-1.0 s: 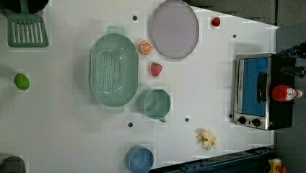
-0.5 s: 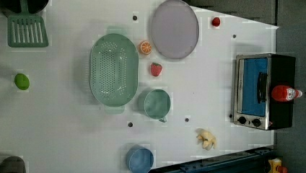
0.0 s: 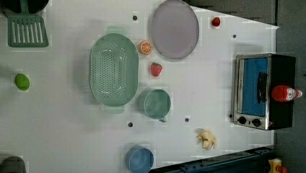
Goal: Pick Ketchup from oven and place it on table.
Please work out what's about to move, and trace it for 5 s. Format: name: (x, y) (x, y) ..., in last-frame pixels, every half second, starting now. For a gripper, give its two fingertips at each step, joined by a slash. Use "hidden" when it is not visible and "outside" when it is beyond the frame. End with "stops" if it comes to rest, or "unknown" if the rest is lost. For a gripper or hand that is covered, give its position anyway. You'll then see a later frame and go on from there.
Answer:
red ketchup bottle: (285, 93) (285, 93) (285, 93) (281, 89) (275, 76) (269, 62) (218, 77) (215, 88) (214, 89) (208, 90) (204, 90)
robot gripper: outside outside (293, 88)/(293, 108) (285, 77)/(288, 99) (274, 63)/(281, 84) (264, 49)/(274, 69) (210, 66)/(225, 80) (210, 79)/(223, 92) (238, 67)/(248, 84) (269, 51)/(275, 73) (291, 43)/(295, 68)

